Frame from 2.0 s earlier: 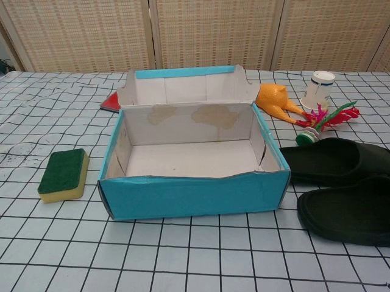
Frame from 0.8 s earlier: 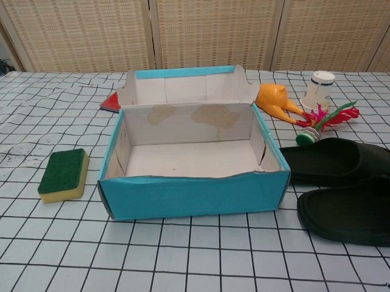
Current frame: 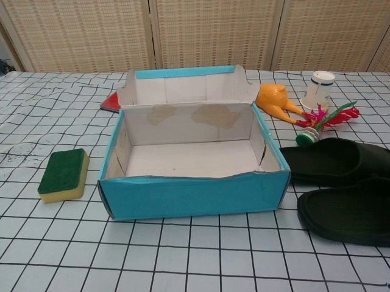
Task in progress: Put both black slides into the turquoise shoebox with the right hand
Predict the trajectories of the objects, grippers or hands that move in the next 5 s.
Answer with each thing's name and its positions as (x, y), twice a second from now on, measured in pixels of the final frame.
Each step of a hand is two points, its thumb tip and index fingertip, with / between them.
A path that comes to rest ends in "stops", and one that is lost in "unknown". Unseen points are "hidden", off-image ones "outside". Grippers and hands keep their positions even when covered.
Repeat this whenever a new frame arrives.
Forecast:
black slide sandal: (375, 212) (376, 214) (375, 207) (388, 163) (299, 123) (218, 129) (198, 135) (198, 157) (208, 167) (206, 168) (205, 168)
black slide sandal: (341, 163) (341, 163) (341, 163) (341, 163) (341, 163) (341, 163) (341, 163) (344, 163) (354, 163) stops
turquoise shoebox: (193, 152) (193, 152) (193, 152) (193, 152) (193, 152) (194, 152) (198, 152) (201, 156) (213, 159) stops
right robot hand: outside outside outside outside (369, 165)/(318, 73) (271, 163)/(235, 88) (242, 164)/(211, 100) (246, 180)/(208, 124) (252, 181)/(215, 137) (251, 178)/(210, 118) (279, 148)/(247, 77)

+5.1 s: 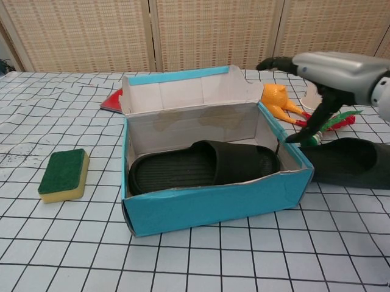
black slide sandal: (355, 163) (355, 163) (355, 163) (357, 161) (355, 136) (324, 87) (229, 78) (193, 90) (185, 104) (188, 115) (191, 119)
right robot hand: (286, 141)/(257, 68) (383, 184)/(328, 109) (380, 189)/(338, 130) (375, 187)/(342, 136) (373, 164)/(346, 109) (347, 122)/(327, 52) (256, 115)/(237, 41) (222, 122)/(203, 57) (209, 132)/(192, 74) (208, 140)/(190, 82) (209, 145)/(188, 74)

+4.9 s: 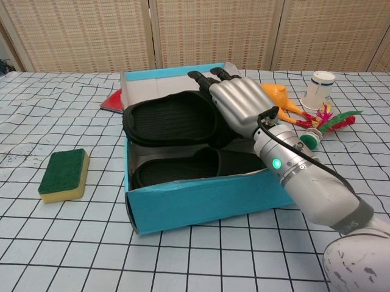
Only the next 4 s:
black slide sandal: (206, 171) (207, 173) (208, 173) (208, 178) (213, 183) (216, 186) (216, 187) stops
black slide sandal: (191, 119) (190, 118) (194, 120) (195, 130) (200, 136) (205, 144) (205, 146) (202, 144) (202, 144)
turquoise shoebox: (210, 156) (212, 158) (212, 158) (213, 159) (217, 162) stops
right robot hand: (210, 145)/(188, 74) (207, 144)/(186, 71) (198, 136)/(184, 76) (195, 129)/(203, 123) (197, 148)/(203, 140) (198, 158)/(202, 148) (198, 148)/(199, 135) (249, 123)/(239, 96) (325, 109)/(310, 72)

